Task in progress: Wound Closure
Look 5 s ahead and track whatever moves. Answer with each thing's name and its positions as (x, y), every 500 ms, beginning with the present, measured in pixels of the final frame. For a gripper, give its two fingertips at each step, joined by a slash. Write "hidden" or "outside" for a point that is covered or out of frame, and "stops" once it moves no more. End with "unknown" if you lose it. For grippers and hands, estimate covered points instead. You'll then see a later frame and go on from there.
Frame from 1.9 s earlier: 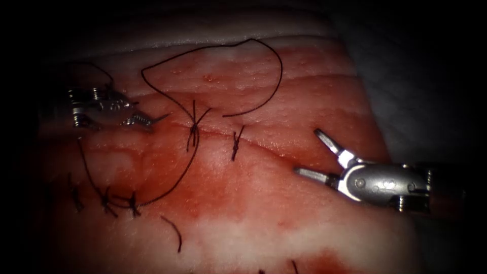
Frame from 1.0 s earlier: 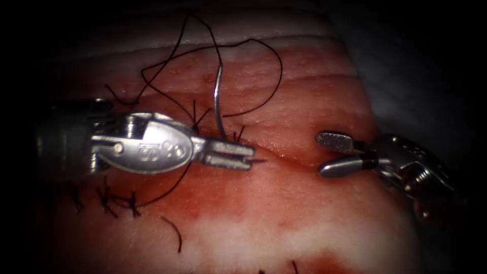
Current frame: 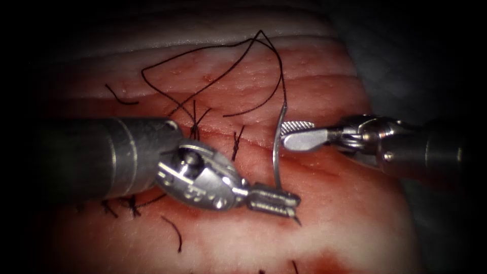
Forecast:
curved metal suture needle: (279, 165) (282, 166) (286, 168) (315, 124) (312, 118) (304, 110) (295, 104) (292, 104) (293, 107) (290, 115) (282, 130)
black suture thread: (212, 93) (213, 93) (215, 95) (227, 91) (223, 89) (219, 88) (215, 90) (213, 92) (212, 94) (211, 97) (209, 101)
left gripper: (299, 201)/(295, 214) (303, 202)/(298, 216) (304, 170)/(279, 241) (282, 148)/(280, 165) (278, 166)/(277, 175) (272, 180)/(271, 186) (268, 185)/(267, 191) (266, 186)/(266, 192) (265, 187)/(264, 193) (263, 188)/(262, 194) (259, 187)/(258, 193)
right gripper: (280, 129)/(284, 142) (254, 140)/(260, 154) (259, 151)/(262, 155) (303, 94)/(303, 100) (308, 83)/(304, 91) (306, 75)/(300, 85) (298, 69)/(291, 81) (293, 70)/(286, 82) (292, 75)/(286, 87) (287, 85)/(282, 97) (279, 102)/(274, 114)

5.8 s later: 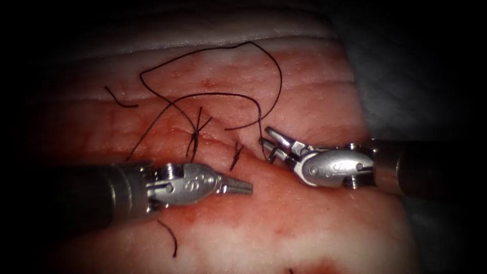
curved metal suture needle: (270, 155) (264, 159) (258, 164) (261, 167) (275, 157) (278, 138) (276, 133) (274, 138) (271, 146) stops
black suture thread: (205, 108) (204, 109) (202, 109) (205, 110) (209, 106) (210, 98) (209, 91) (208, 90) (206, 91) stops
left gripper: (253, 186)/(252, 192) (253, 180)/(252, 187) (253, 175)/(253, 181) (255, 175)/(254, 182) (270, 175)/(269, 181) (261, 189)/(260, 195) (259, 192)/(258, 198) (258, 191)/(258, 197) (257, 191)/(256, 197) stops
right gripper: (266, 129)/(260, 142) (261, 135)/(255, 147) (256, 140)/(251, 153) (257, 148)/(252, 159) (268, 135)/(262, 146) (270, 113)/(265, 124) (265, 103)/(262, 111) (259, 111)/(258, 117) (256, 115)/(253, 124) (267, 103)/(259, 123) (269, 102)/(262, 121)

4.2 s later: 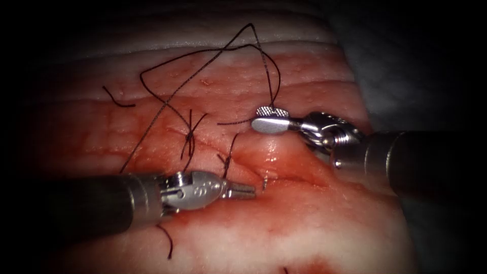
curved metal suture needle: (271, 148) (272, 146) (272, 147) (270, 151) (267, 163) (273, 156) (275, 158) (274, 173) (271, 150) (269, 114) (277, 94)
black suture thread: (205, 91) (207, 93) (207, 95) (207, 98) (207, 98) (211, 97) (212, 100) (212, 105) (215, 107) (222, 102) (236, 87)
left gripper: (256, 190)/(255, 197) (255, 191)/(254, 197) (254, 191)/(253, 198) (252, 192)/(252, 198) (253, 188)/(251, 200) (266, 176)/(262, 201) (275, 175)/(273, 190) (277, 191)/(273, 202) (272, 168)/(268, 182) (270, 133)/(266, 150) (280, 118)/(278, 135)
right gripper: (256, 112)/(252, 124) (274, 97)/(264, 123) (266, 105)/(261, 120) (259, 115)/(257, 121) (266, 118)/(260, 132) (297, 100)/(291, 121) (298, 108)/(291, 130) (297, 115)/(291, 137) (299, 118)/(293, 140) (301, 120)/(296, 142) (307, 115)/(304, 135)

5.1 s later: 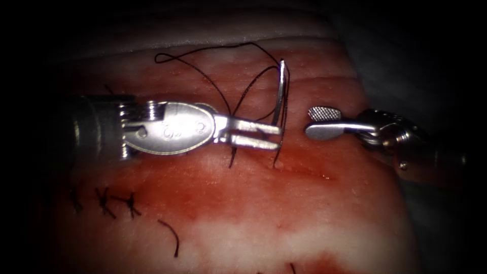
curved metal suture needle: (278, 104) (280, 141) (285, 147) (286, 153) (290, 154) (297, 149) (294, 156) (290, 163) (288, 154) (286, 134) (283, 141)
left gripper: (280, 131)/(278, 146) (283, 173)/(281, 186) (291, 177)/(289, 192) (290, 167)/(286, 206) (284, 156)/(280, 204) (272, 147)/(272, 182) (270, 152)/(271, 175) (267, 156)/(269, 168) (261, 160)/(265, 169) (253, 164)/(259, 177) (259, 167)/(252, 184)
right gripper: (308, 113)/(305, 132) (302, 121)/(301, 134) (283, 129)/(280, 142) (273, 137)/(271, 145) (272, 135)/(271, 141) (281, 122)/(280, 128) (278, 125)/(277, 133) (275, 129)/(273, 138) (278, 116)/(275, 127) (284, 94)/(279, 106) (282, 105)/(276, 117)

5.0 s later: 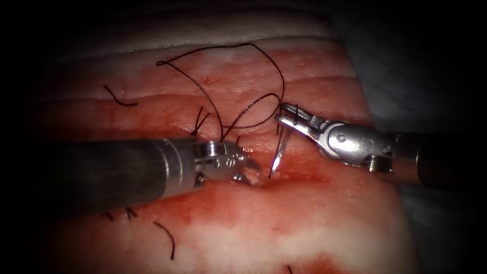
curved metal suture needle: (283, 142) (275, 154) (271, 157) (271, 157) (272, 155) (271, 154) (270, 154) (269, 155) (271, 158) (273, 160) (275, 159)
black suture thread: (231, 91) (229, 94) (226, 97) (224, 97) (222, 97) (221, 99) (221, 102) (222, 105) (223, 105) (224, 106) (227, 102)
left gripper: (259, 167)/(251, 185) (259, 158)/(248, 187) (254, 163)/(248, 197) (252, 180)/(249, 214) (253, 204)/(250, 235) (253, 213)/(251, 242) (253, 212)/(251, 240) (252, 209)/(249, 236) (248, 204)/(244, 232) (245, 199)/(239, 227) (263, 187)/(253, 215)
right gripper: (282, 106)/(276, 117) (270, 126)/(264, 137) (266, 129)/(260, 140) (265, 126)/(260, 136) (267, 118)/(261, 128) (265, 117)/(260, 126) (262, 120)/(258, 128) (262, 123)/(260, 131) (269, 124)/(268, 135) (276, 126)/(276, 140) (299, 126)/(301, 139)

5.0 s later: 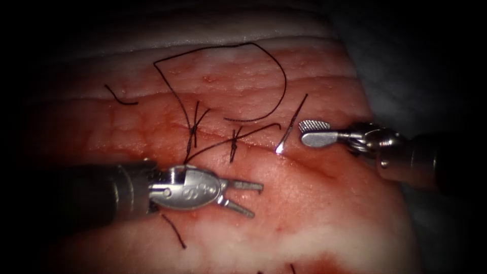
curved metal suture needle: (275, 159) (276, 158) (270, 181) (230, 213) (166, 236) (108, 237) (114, 221) (93, 187) (44, 118) (48, 113) (62, 110)
black suture thread: (227, 102) (227, 100) (226, 100) (224, 103) (224, 110) (218, 113) (216, 119) (213, 145) (194, 119) (192, 116) (196, 145)
left gripper: (263, 187)/(253, 215) (270, 186)/(267, 198) (264, 191)/(259, 202) (224, 211)/(215, 222) (138, 258)/(128, 273) (75, 273)/(65, 273) (66, 264)/(58, 267) (63, 217)/(59, 234) (27, 133)/(26, 143) (36, 125)/(34, 136) (53, 120)/(51, 134)
right gripper: (299, 126)/(301, 139) (295, 139)/(297, 155) (288, 158)/(291, 190) (249, 177)/(240, 214) (253, 170)/(245, 201) (258, 174)/(250, 196) (260, 186)/(258, 192) outside (243, 206)/(233, 254) (244, 174)/(242, 180) (215, 252)/(212, 260)

